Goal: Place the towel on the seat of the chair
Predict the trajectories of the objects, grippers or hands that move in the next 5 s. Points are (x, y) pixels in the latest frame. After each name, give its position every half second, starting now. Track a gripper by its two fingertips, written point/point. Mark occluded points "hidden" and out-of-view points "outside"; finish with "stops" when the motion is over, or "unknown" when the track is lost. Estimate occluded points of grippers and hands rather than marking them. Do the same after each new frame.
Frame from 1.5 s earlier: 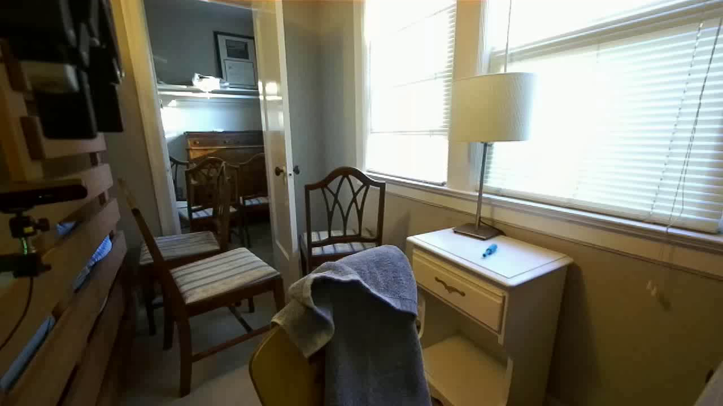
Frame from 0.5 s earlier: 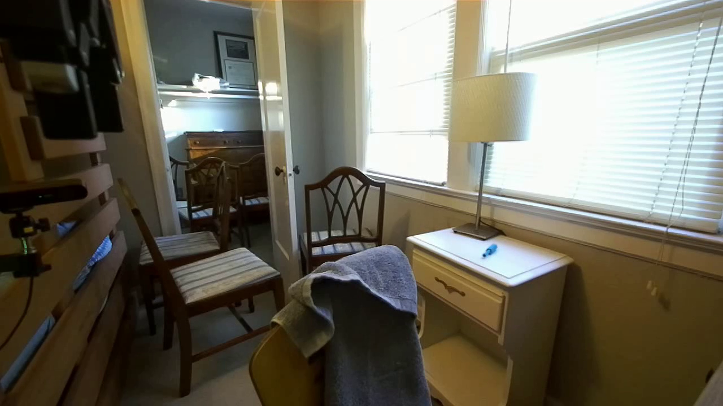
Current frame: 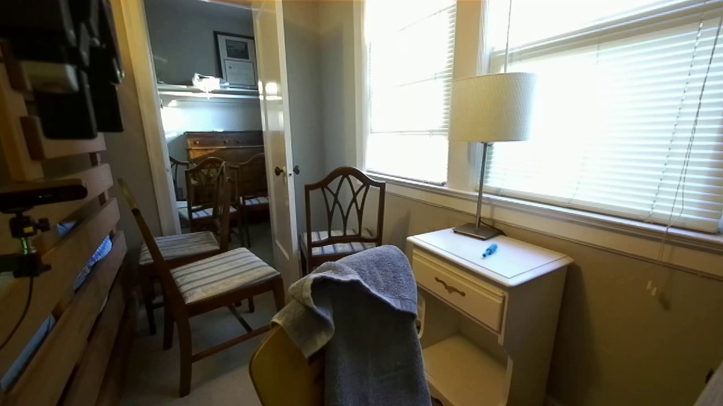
gripper: (73, 137)/(110, 133) (73, 137)/(110, 133) (73, 137)/(110, 133) (73, 137)/(110, 133) (105, 122)/(109, 123) (223, 146)/(163, 145) (258, 186)/(193, 178) (281, 225)/(217, 210) (328, 265)/(278, 241) (333, 268)/(293, 240) (326, 287)/(293, 258)

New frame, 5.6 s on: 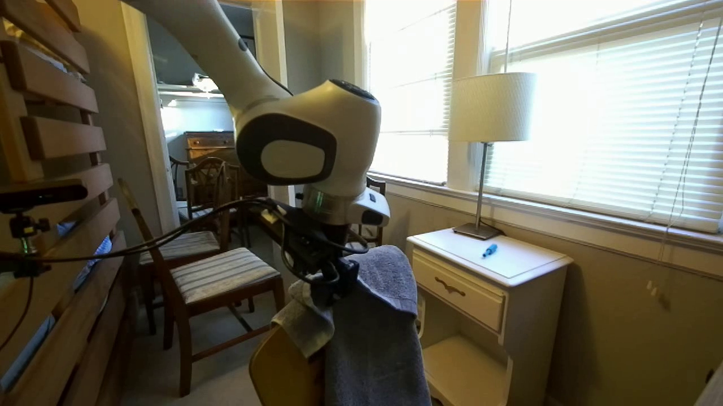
grey towel: (364, 321) (364, 321) (365, 321) (365, 320) (364, 316) (363, 312) (364, 309) (382, 310) (402, 328) (440, 355) (498, 381)
gripper: (330, 304)/(299, 275) (323, 306)/(304, 288) (318, 298)/(311, 291) (320, 293)/(314, 287) (329, 274)/(323, 269) (369, 257)/(362, 253) (419, 248)/(411, 244) (482, 261)/(472, 258) (516, 298)/(505, 292) (526, 343)/(516, 334) (550, 405)/(538, 392)

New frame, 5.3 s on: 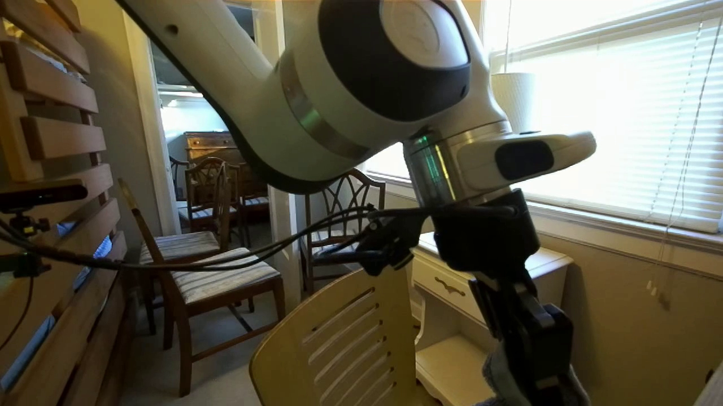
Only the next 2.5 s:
grey towel: (529, 395) (496, 375) (464, 355) hidden hidden hidden
gripper: outside/(538, 396) (529, 327)/(519, 320) (465, 269)/(457, 264) (444, 292)/(426, 274) (437, 297)/(405, 264) (401, 283)/(370, 253)

